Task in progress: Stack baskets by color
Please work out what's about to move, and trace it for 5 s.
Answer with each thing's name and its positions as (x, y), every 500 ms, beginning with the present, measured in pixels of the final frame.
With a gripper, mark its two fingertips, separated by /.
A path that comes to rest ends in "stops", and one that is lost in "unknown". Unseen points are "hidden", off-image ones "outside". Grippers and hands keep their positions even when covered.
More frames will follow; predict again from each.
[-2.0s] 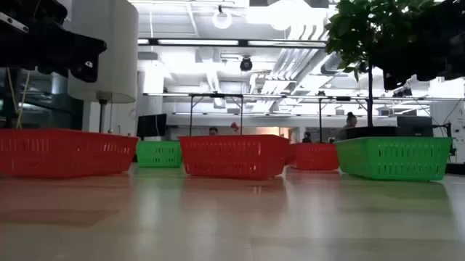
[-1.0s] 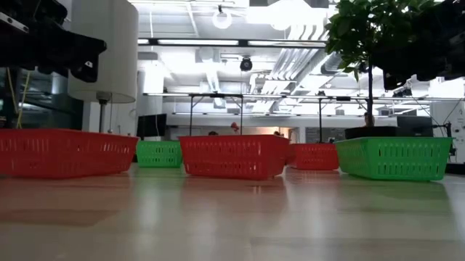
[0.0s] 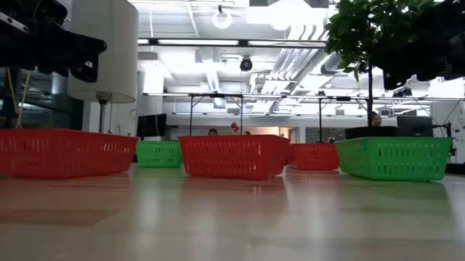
robot's left gripper: (105, 45)/(105, 45) (105, 45)/(105, 45) (105, 45)/(105, 45) (105, 45)/(105, 45) (105, 45)/(105, 45) (105, 45)/(105, 45) (105, 45)/(105, 44) outside outside outside outside
robot's right gripper: (369, 63)/(369, 63) (369, 63)/(369, 63) (369, 63)/(369, 63) (369, 63)/(369, 63) (369, 63)/(369, 63) (369, 63)/(369, 63) (369, 63)/(369, 63) (369, 63)/(369, 63) (369, 60)/(369, 60) outside outside

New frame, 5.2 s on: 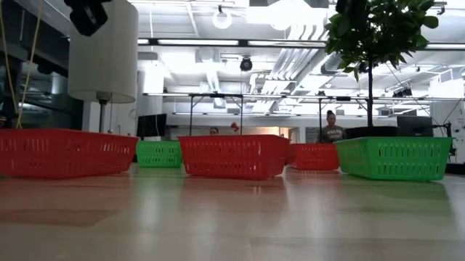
red plastic basket: (61, 153) (61, 153) (61, 153) (61, 153) (79, 139) (124, 103) (168, 68) (191, 74) (198, 108) (202, 128) (203, 138)
red plastic basket: (234, 156) (234, 156) (234, 156) (234, 156) (234, 156) (234, 156) (234, 156) (226, 156) (213, 156) (207, 156) (206, 155)
robot's left gripper: outside (100, 38)/(99, 36) (59, 100)/(69, 91) (43, 140)/(63, 136) (31, 156)/(45, 155) (52, 133)/(52, 133) (161, 52)/(161, 52) (240, 82)/(240, 82) (232, 114)/(232, 114) (216, 116)/(216, 116) (221, 131)/(221, 131)

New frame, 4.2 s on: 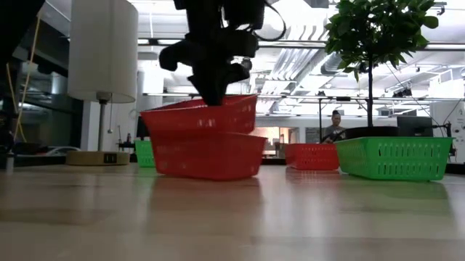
red plastic basket: (201, 121) (203, 132) (204, 143) (205, 149) stops
robot's left gripper: (218, 116)/(218, 116) (217, 124)/(217, 124) (226, 129)/(225, 129) (241, 108)/(230, 106) (229, 95)/(227, 87) outside outside outside outside (123, 35)/(123, 35) (120, 29)/(120, 29)
robot's right gripper: outside outside outside outside outside outside outside outside outside (289, 46)/(296, 54) (321, 120)/(334, 119)

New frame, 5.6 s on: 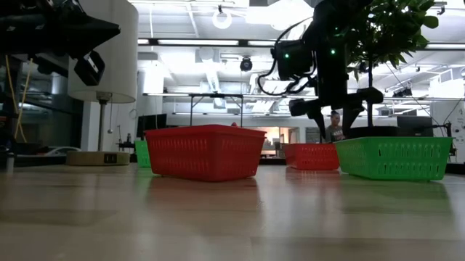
red plastic basket: (313, 157) (313, 157) (313, 157) (313, 157) (313, 157) (319, 146) (254, 71) (211, 52) (202, 99) (210, 116) (211, 143)
robot's right gripper: (324, 137)/(342, 135) (320, 140)/(338, 139) (324, 145)/(341, 143) (332, 155)/(343, 153) (337, 153)/(343, 152) (334, 131)/(334, 131) (281, 76)/(281, 76) (242, 67)/(242, 67) (244, 105)/(244, 105) (250, 110)/(250, 110) (244, 93)/(252, 103)

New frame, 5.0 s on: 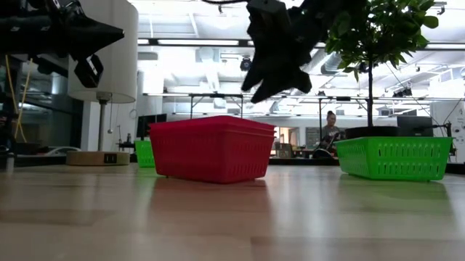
red plastic basket: (211, 150) (211, 150) (211, 150) (197, 149) stops
red plastic basket: (211, 156) (211, 156) (211, 156) (197, 155) stops
red plastic basket: (211, 143) (211, 143) (211, 143) (197, 145) stops
robot's left gripper: (124, 33)/(124, 33) (124, 35)/(124, 35) (124, 35)/(124, 35) (125, 36)/(125, 36) (125, 34)/(125, 34) (123, 6)/(123, 6) (136, 3)/(136, 3) outside outside outside outside
robot's right gripper: (244, 93)/(252, 103) (271, 64)/(273, 78) (278, 149)/(278, 149) (260, 147)/(260, 147) (288, 132)/(288, 132) (280, 17)/(280, 17) outside outside (308, 23)/(308, 23) (330, 45)/(330, 45) (329, 37)/(329, 37)

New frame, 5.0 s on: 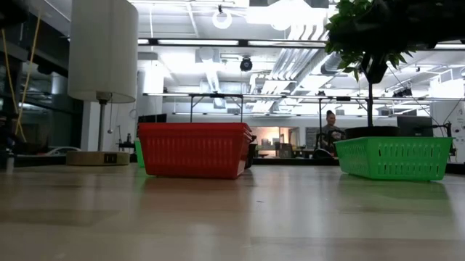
green plastic basket: hidden hidden hidden hidden (31, 17) (83, 48) (169, 99) (165, 117) (164, 123) (164, 127) hidden
robot's left gripper: outside outside outside outside outside (138, 40)/(138, 40) (180, 85)/(180, 85) (172, 105)/(172, 105) (174, 111)/(174, 111) (175, 111)/(174, 111) (177, 107)/(175, 108)

